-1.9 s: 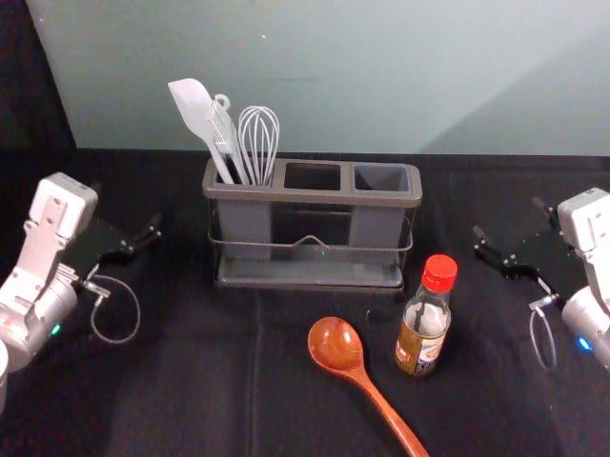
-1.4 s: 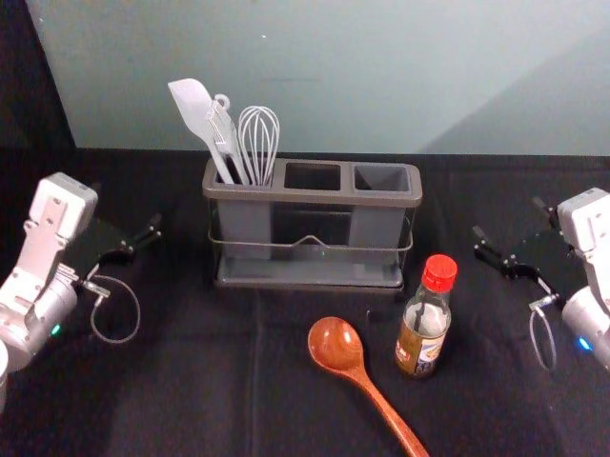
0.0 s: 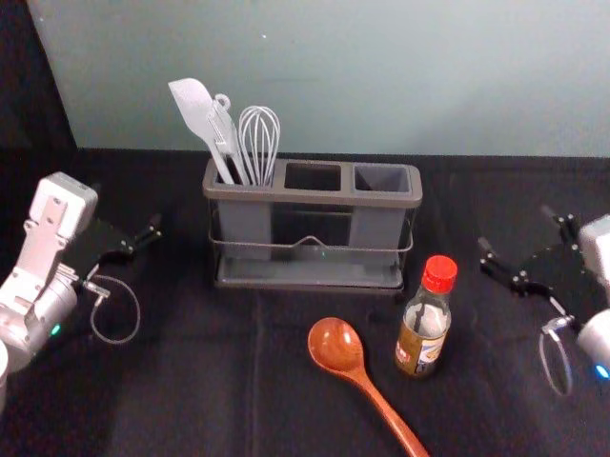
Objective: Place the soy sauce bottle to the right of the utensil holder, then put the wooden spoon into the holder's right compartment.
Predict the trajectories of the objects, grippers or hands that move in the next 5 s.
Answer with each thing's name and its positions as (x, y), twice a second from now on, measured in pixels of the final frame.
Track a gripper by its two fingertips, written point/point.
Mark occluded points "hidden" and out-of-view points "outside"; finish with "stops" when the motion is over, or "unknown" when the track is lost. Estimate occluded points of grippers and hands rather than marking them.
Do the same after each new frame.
soy sauce bottle with red cap: (425, 318) (425, 318) (425, 318) (425, 318) (425, 318) (429, 314) (432, 310) (459, 283) (473, 253) (460, 233) (447, 223)
robot's right gripper: (483, 244)/(540, 213) (497, 249)/(557, 219) (455, 271)/(509, 232) (418, 289)/(469, 247) (397, 296)/(447, 254) (406, 283)/(437, 257) (420, 272)/(439, 255) (449, 240)/(470, 224) (471, 206)/(492, 193) (456, 183)/(475, 174) (439, 174)/(458, 166)

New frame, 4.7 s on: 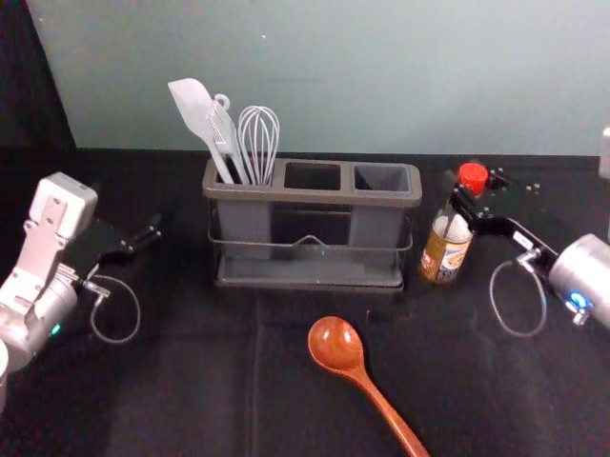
soy sauce bottle with red cap: (453, 226) (443, 222) (439, 221) (433, 226) stops
robot's right gripper: (447, 178)/(467, 169) (437, 174)/(457, 165) (437, 171)/(458, 162) (441, 156)/(488, 139) (440, 169)/(494, 145) (400, 228)/(452, 191) (333, 318)/(378, 272) (316, 333)/(360, 286) (318, 333)/(361, 285) (315, 351)/(360, 304) (326, 367)/(375, 326)

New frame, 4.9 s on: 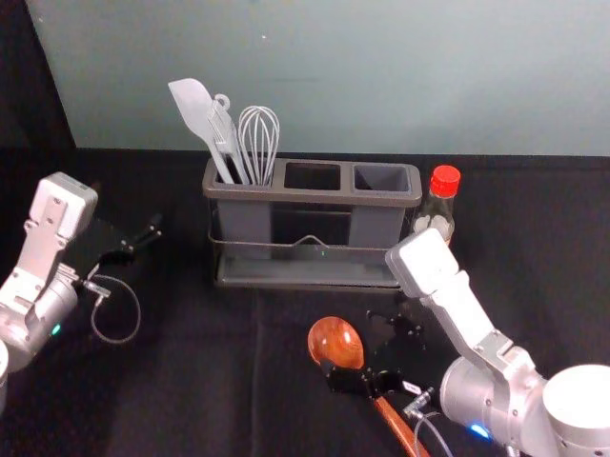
wooden spoon: (364, 383) (364, 383) (364, 383) (364, 383) (364, 383) (364, 383) (367, 381) (395, 360) (414, 306) (421, 292) (424, 268)
robot's right gripper: (325, 370)/(374, 327) (320, 356)/(369, 320) (309, 359)/(358, 324) (308, 365)/(356, 328) (308, 369)/(356, 332) (307, 368)/(354, 332) (313, 362)/(353, 331) (331, 336)/(371, 300) (360, 267)/(402, 227) (363, 262)/(406, 223) (380, 230)/(426, 191)

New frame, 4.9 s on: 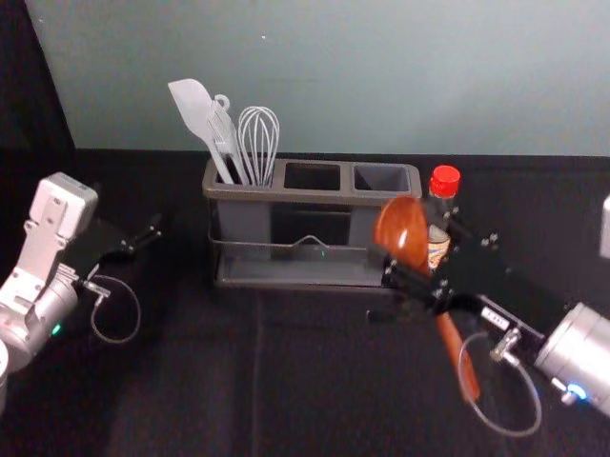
wooden spoon: (425, 288) (417, 189) (395, 125) (372, 79) (353, 75) (349, 106) (363, 128) (370, 184) (372, 194) stops
robot's right gripper: (371, 254)/(415, 214) (373, 143)/(420, 107) (344, 71)/(387, 43) (325, 40)/(368, 12) (305, 44)/(346, 13) (300, 79)/(340, 45) (318, 98)/(359, 65) (326, 101)/(377, 66) (327, 98)/(378, 62) (335, 109)/(392, 75) (349, 148)/(413, 116)

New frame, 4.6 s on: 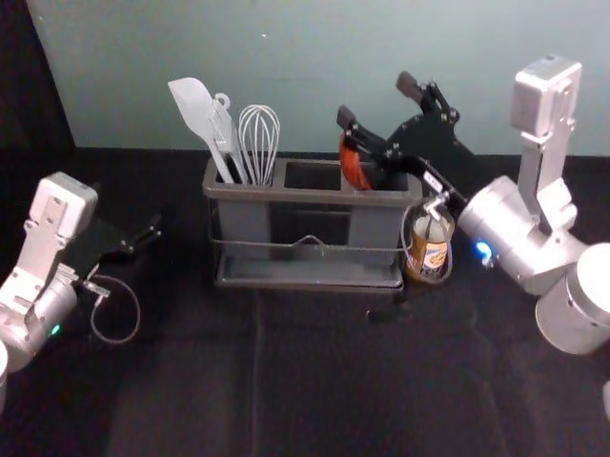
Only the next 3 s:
robot's right gripper: (341, 116)/(399, 84) (348, 158)/(413, 126) (394, 227)/(458, 197) (489, 224)/(552, 204) (462, 197)/(518, 173) (455, 196)/(509, 172) (466, 199)/(521, 177)

